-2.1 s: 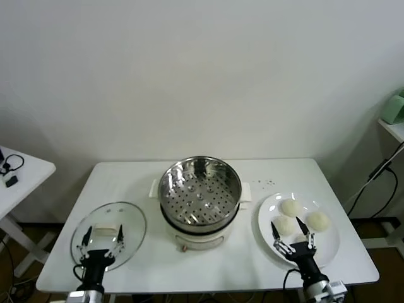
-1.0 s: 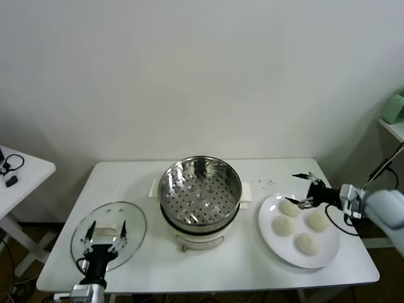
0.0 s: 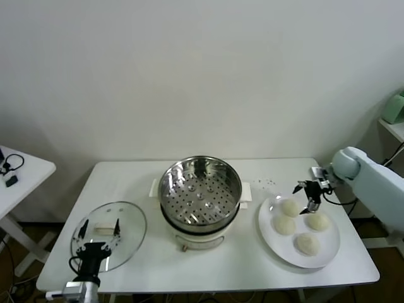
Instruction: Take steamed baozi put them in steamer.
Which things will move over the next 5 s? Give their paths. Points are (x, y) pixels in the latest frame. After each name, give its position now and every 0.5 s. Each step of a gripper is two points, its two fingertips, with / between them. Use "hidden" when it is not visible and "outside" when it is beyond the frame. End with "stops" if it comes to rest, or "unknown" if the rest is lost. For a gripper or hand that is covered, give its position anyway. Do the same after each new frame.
white steamed baozi: (290, 208) (290, 208) (290, 206) (285, 194) (264, 166) (232, 161) (206, 174) (204, 181) stops
robot's left gripper: (87, 222)/(116, 221) (87, 223)/(116, 221) (86, 223)/(115, 221) (84, 224)/(114, 222) (86, 227)/(115, 225) (88, 228)/(117, 227) (86, 232)/(116, 231) (86, 235)/(115, 233) (86, 235)/(115, 233) (85, 232)/(115, 230) (86, 231)/(115, 230)
robot's right gripper: (291, 195)/(298, 216) (288, 198)/(295, 218) (288, 200)/(293, 216) (283, 189)/(290, 205) (253, 150)/(267, 164) (212, 156)/(231, 164) (196, 176)/(216, 179) (194, 182)/(213, 184) (195, 176)/(218, 178) (224, 157)/(246, 170) (266, 172)/(280, 193)

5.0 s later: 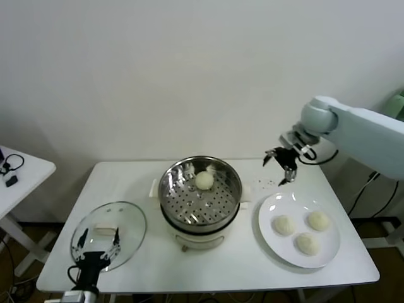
white steamed baozi: (284, 225) (284, 225) (284, 225) (284, 225) (283, 222) (276, 197) (250, 164) (212, 163) (189, 183) (185, 192) (184, 195)
robot's right gripper: (266, 172)/(280, 193) (279, 201)/(288, 223) (279, 212)/(288, 234) (278, 217)/(287, 237) (278, 217)/(285, 235) (272, 188)/(279, 205) (244, 151)/(252, 168) (199, 158)/(205, 176) (184, 180)/(188, 198) (180, 188)/(185, 205) (180, 189)/(184, 207)

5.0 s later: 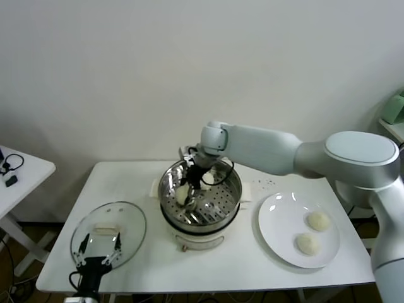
white steamed baozi: (307, 244) (307, 244) (307, 244) (307, 244) (307, 244) (307, 244) (307, 244) (308, 244) (296, 219) (279, 189) (254, 174)
robot's left gripper: (87, 236)/(117, 234) (87, 237)/(117, 235) (88, 236)/(117, 234) (87, 236)/(117, 234) (85, 240)/(115, 237) (85, 243)/(114, 240) (84, 244)/(114, 241) (86, 244)/(115, 241) (86, 243)/(115, 240) (90, 245)/(119, 243) (93, 251)/(123, 251)
robot's right gripper: (180, 189)/(184, 207) (180, 187)/(186, 208) (194, 177)/(201, 198) (237, 170)/(249, 192) (281, 200)/(292, 224) (301, 225)/(313, 248) (301, 233)/(314, 257) (302, 236)/(314, 257) (300, 230)/(312, 250) (280, 190)/(297, 205) (240, 167)/(262, 173)

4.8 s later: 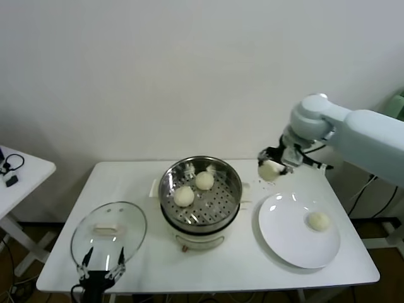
white steamed baozi: (270, 170) (230, 180) (209, 199) (207, 213) stops
robot's left gripper: (91, 249)/(120, 248) (92, 248)/(121, 249) (92, 248)/(121, 249) (92, 252)/(121, 253) (92, 251)/(121, 252) (93, 252)/(122, 252) (93, 244)/(122, 245) (92, 230)/(121, 230) (91, 229)/(120, 228) (90, 232)/(119, 230) (91, 232)/(120, 231)
robot's right gripper: (257, 168)/(278, 178) (215, 178)/(237, 180) (194, 204)/(217, 202) (196, 217)/(219, 216) (195, 221)/(218, 219) (193, 216)/(219, 214) (200, 194)/(226, 195) (243, 166)/(261, 186) (295, 185)/(306, 207) (308, 208)/(319, 230) (311, 211)/(322, 232)

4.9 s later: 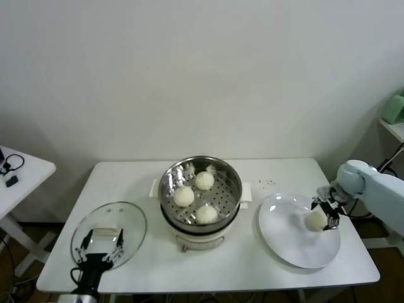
white steamed baozi: (318, 221) (318, 220) (308, 207) (297, 194) (262, 169) (228, 168) (218, 182) (219, 188) (221, 191) (223, 193) (223, 194)
robot's left gripper: (91, 232)/(120, 231) (91, 232)/(120, 231) (91, 233)/(120, 232) (94, 234)/(123, 233) (99, 231)/(128, 230) (106, 223)/(134, 223) (107, 221)/(135, 221) (107, 221)/(135, 221) (109, 221)/(137, 221) (111, 220)/(139, 221) (113, 217)/(141, 218)
robot's right gripper: (311, 210)/(322, 232) (311, 212)/(322, 232) (312, 213)/(321, 231) (297, 195)/(303, 212) (261, 160)/(265, 177) (225, 160)/(228, 177) (214, 177)/(218, 194) (217, 185)/(221, 202) (221, 188)/(225, 205) (220, 184)/(224, 204) (216, 170)/(220, 191)

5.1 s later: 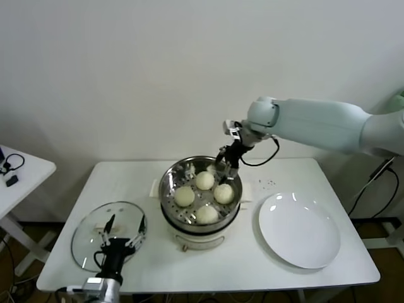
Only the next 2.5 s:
robot's left gripper: (113, 217)/(141, 218) (109, 210)/(138, 210) (109, 207)/(137, 208) (108, 208)/(137, 209) (105, 211)/(134, 212) (101, 214)/(130, 213)
robot's right gripper: (215, 167)/(219, 187) (221, 152)/(221, 174) (241, 138)/(235, 161) (261, 138)/(245, 157) (290, 166)/(268, 177) (299, 196)/(275, 203)

